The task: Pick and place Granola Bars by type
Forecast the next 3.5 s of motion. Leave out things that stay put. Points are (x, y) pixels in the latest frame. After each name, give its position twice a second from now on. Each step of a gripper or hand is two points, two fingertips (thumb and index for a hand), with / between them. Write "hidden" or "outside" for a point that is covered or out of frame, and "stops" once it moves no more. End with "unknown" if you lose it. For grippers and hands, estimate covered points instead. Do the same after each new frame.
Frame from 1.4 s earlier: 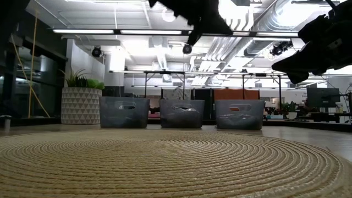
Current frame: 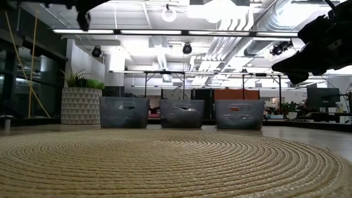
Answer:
human hand: outside outside outside outside (262, 96)/(259, 100) (209, 92)/(206, 98) (157, 97)/(156, 100) outside
robot's left gripper: outside (89, 3)/(89, 3) (74, 31)/(74, 31) (76, 41)/(76, 41) (77, 45)/(77, 45) (80, 58)/(80, 58) stops

